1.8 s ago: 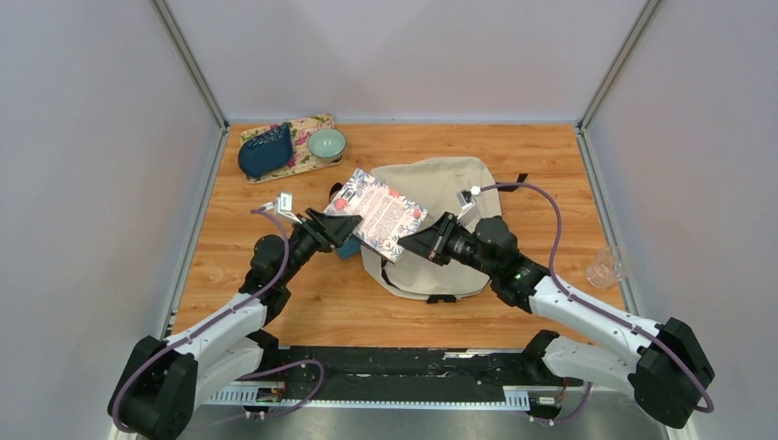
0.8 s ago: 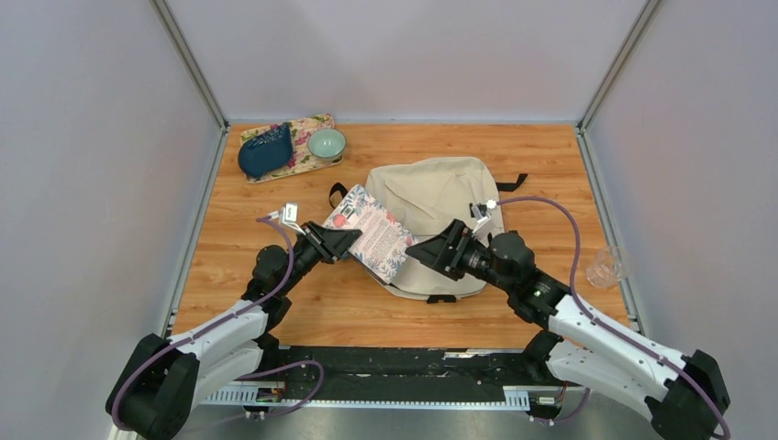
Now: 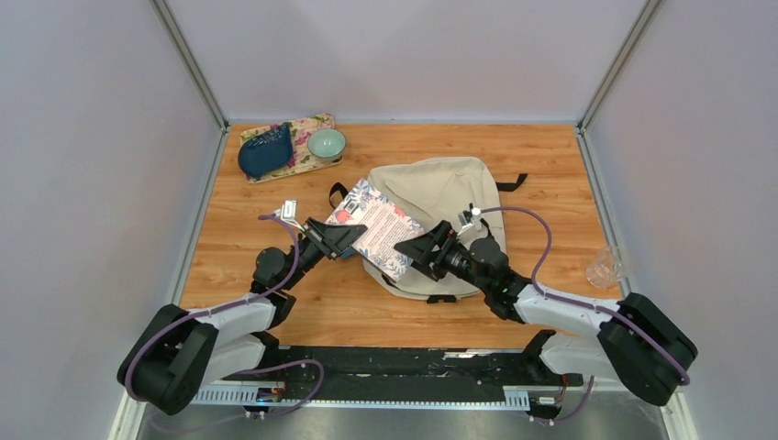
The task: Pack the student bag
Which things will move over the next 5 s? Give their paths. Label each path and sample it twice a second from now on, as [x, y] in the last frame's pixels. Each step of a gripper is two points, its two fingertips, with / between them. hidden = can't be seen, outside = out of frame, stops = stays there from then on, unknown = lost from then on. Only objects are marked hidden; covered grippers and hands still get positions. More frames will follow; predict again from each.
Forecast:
floral-cover book: [377, 230] [382, 233] [495, 227] [550, 243] [550, 244] [545, 243] [541, 255] [538, 276] [489, 286] [467, 266] [444, 241]
robot's left gripper: [363, 225]/[364, 224] [365, 228]/[367, 225] [416, 225]/[431, 238] [441, 263]/[450, 287] [438, 271]/[444, 294] [442, 280]/[442, 280] [443, 249]/[443, 249] [439, 221]/[439, 221] [446, 217]/[446, 217] [448, 227]/[448, 227] [448, 233]/[448, 233]
robot's right gripper: [396, 245]/[405, 258] [400, 243]/[401, 246] [498, 246]/[501, 250] [554, 262]/[557, 266] [552, 263]/[556, 268] [547, 263]/[551, 267] [545, 271]/[549, 275] [549, 292]/[553, 296] [502, 300]/[505, 304] [474, 279]/[476, 283] [457, 252]/[459, 256]

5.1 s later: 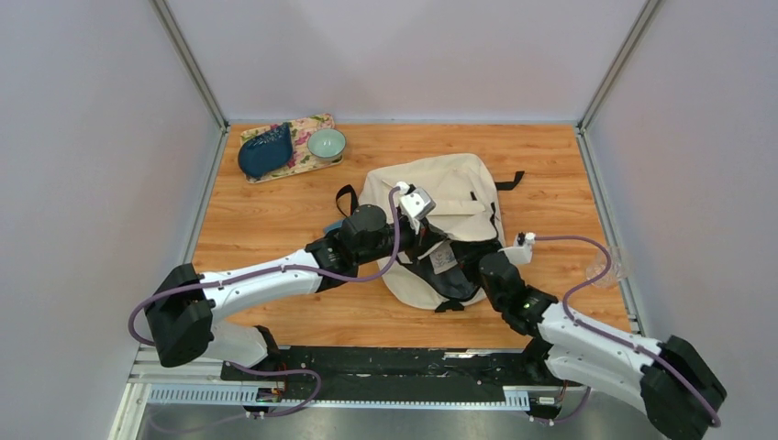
robot's left gripper: [448, 235]/[448, 235] [438, 242]/[438, 242] [436, 243]/[436, 243] [436, 245]/[436, 245] [432, 243]/[432, 243] [433, 246]/[433, 246] [430, 246]/[430, 246] [424, 245]/[437, 258] [378, 218]/[400, 231] [350, 229]/[373, 235] [351, 235]/[373, 239]
robot's right gripper: [453, 244]/[456, 249] [431, 233]/[443, 249] [447, 255]/[449, 257] [441, 250]/[441, 250] [435, 234]/[435, 234] [435, 245]/[435, 245] [427, 236]/[428, 236] [434, 234]/[443, 241] [471, 273]/[480, 280] [469, 293]/[476, 299] [460, 284]/[468, 292]

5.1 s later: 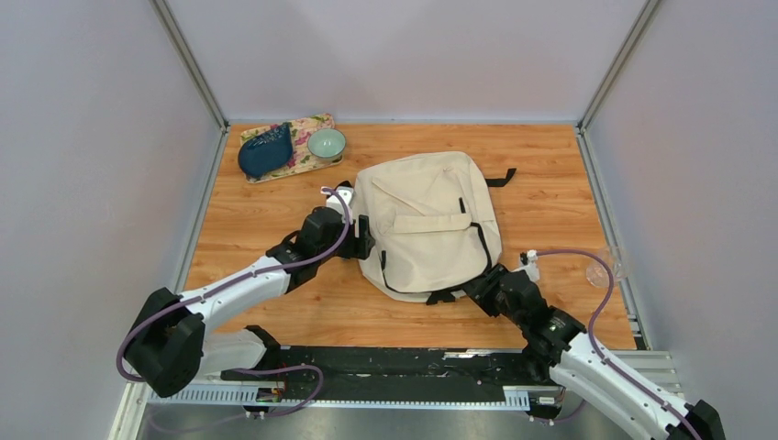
cream backpack: [428, 226] [428, 226] [428, 226] [427, 231] [427, 236] [428, 240] stops
robot's left gripper: [351, 235]/[374, 240] [353, 235]/[375, 240] [359, 235]/[380, 240] [409, 249]/[420, 261] [433, 275]/[437, 286] [438, 280]/[443, 287] [445, 264]/[451, 270] [442, 268]/[447, 273] [454, 269]/[458, 277] [461, 296]/[464, 301] [446, 254]/[453, 267]
robot's right gripper: [460, 284]/[467, 292] [461, 281]/[465, 285] [464, 287]/[464, 287] [464, 301]/[464, 301] [465, 300]/[465, 300] [467, 300]/[467, 300] [462, 309]/[462, 309] [463, 306]/[463, 306] [463, 307]/[463, 307] [473, 306]/[481, 308] [487, 275]/[497, 279]

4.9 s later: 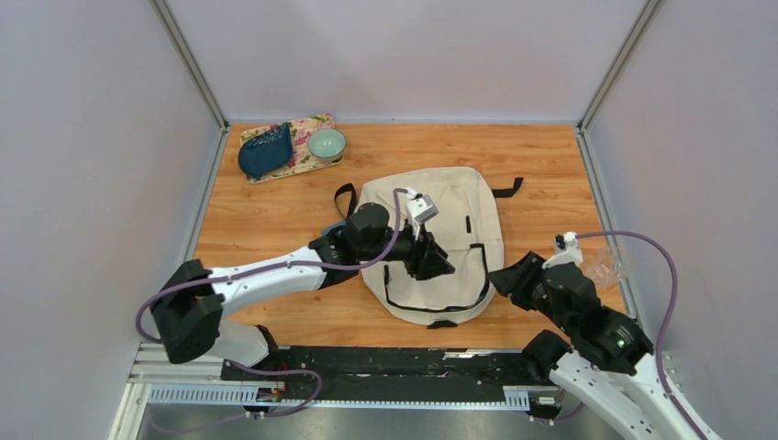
robot's left gripper: [448, 258]/[455, 270] [343, 256]/[362, 259] [356, 259]/[374, 261] [377, 270]/[377, 270] [379, 269]/[379, 269] [379, 268]/[379, 268] [378, 268]/[378, 268] [379, 266]/[379, 266] [373, 261]/[373, 261] stops
robot's right gripper: [489, 275]/[499, 280] [431, 275]/[442, 278] [409, 305]/[427, 308] [414, 281]/[429, 283] [390, 281]/[401, 282] [389, 275]/[397, 275] [392, 278]/[392, 278] [392, 300]/[392, 300] [408, 312]/[408, 312] [399, 297]/[413, 296] [393, 289]/[405, 291]

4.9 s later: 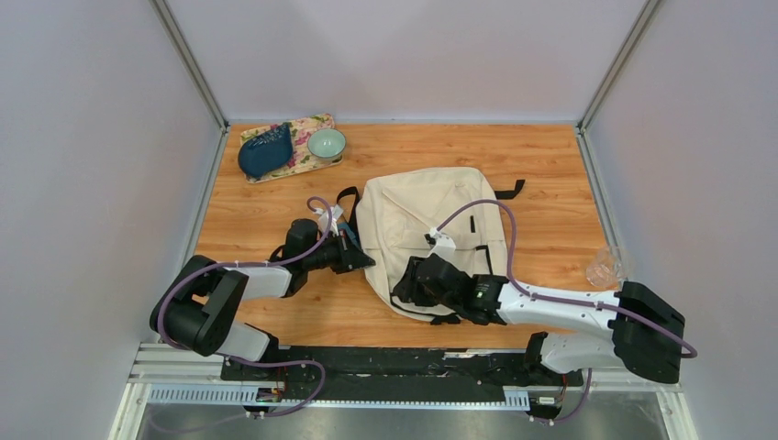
robot's left gripper: [374, 261]/[374, 261] [374, 260]/[374, 260] [374, 260]/[374, 260] [373, 260]/[373, 260] [373, 262]/[373, 262] [362, 256]/[365, 255] [364, 268]/[379, 270] [362, 286]/[376, 281] [372, 286]/[386, 279] [380, 288]/[393, 280] [378, 291]/[390, 284]
robot's right gripper: [394, 290]/[407, 291] [388, 283]/[397, 286] [392, 282]/[392, 282] [385, 284]/[385, 284] [402, 292]/[402, 292] [427, 298]/[427, 298] stops

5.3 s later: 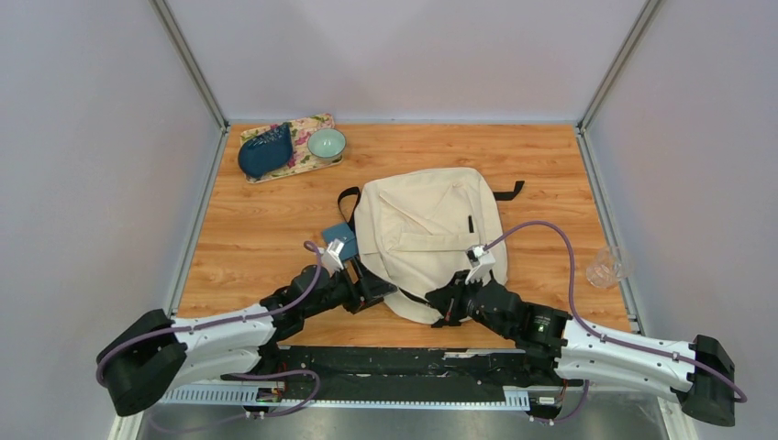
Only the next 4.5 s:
cream backpack: [430, 243] [430, 243] [419, 243] [417, 243] stops
robot's left gripper: [384, 296]/[396, 286] [398, 290]/[398, 290] [368, 277]/[368, 277] [351, 275]/[362, 270] [376, 269]/[393, 283] [384, 304]/[399, 301] [395, 296]/[403, 292] [387, 303]/[387, 303] [387, 301]/[387, 301] [380, 315]/[392, 321]
robot's right gripper: [427, 295]/[427, 295] [428, 297]/[428, 297] [438, 294]/[438, 294] [436, 297]/[436, 297] [432, 296]/[432, 296] [432, 292]/[432, 292] [428, 294]/[428, 294] [453, 288]/[453, 288] [467, 272]/[467, 272] [459, 266]/[459, 266]

